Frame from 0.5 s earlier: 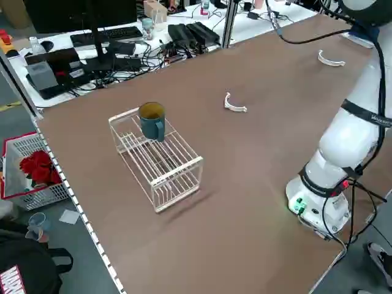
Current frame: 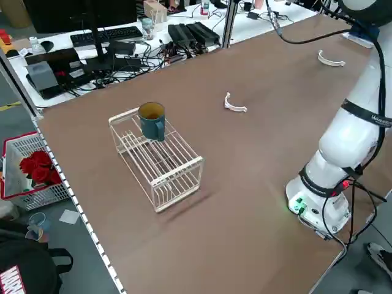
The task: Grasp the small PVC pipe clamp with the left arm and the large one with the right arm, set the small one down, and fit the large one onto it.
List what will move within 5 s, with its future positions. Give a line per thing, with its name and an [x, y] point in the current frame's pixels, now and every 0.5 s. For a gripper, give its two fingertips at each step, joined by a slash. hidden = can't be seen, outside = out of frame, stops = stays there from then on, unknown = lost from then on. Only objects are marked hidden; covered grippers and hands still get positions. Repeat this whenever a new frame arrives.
small white pipe clamp: [235, 104] [235, 104] [235, 104] [235, 104] [235, 104] [235, 104] [234, 103] [257, 89] [286, 72] [296, 69] [293, 76]
left gripper: outside outside outside [219, 89]/[232, 83] [221, 98]/[232, 93] [223, 107]/[232, 104] [224, 107]/[229, 104] [248, 93]/[251, 90] [277, 77]/[280, 73] [287, 74]/[291, 70] [285, 80]/[289, 77]
right gripper: outside outside outside [327, 51]/[334, 49] [326, 56]/[332, 53] [324, 62]/[329, 58] [324, 62]/[327, 59] outside outside outside outside

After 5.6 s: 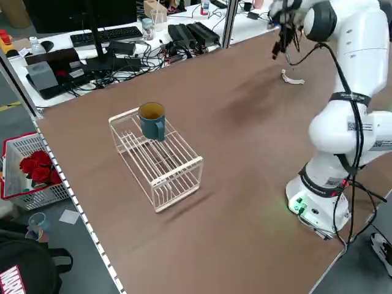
large white pipe clamp: hidden [300, 49] [294, 66] [291, 76] [291, 78] stops
left gripper: [274, 59]/[284, 53] [243, 42]/[253, 37] outside outside outside outside outside outside outside outside outside
right gripper: outside [290, 48]/[293, 45] [285, 65]/[288, 62] [282, 76]/[285, 73] [283, 78]/[286, 75] [283, 79]/[286, 76] [283, 76]/[288, 73] [283, 66]/[293, 63] outside outside outside

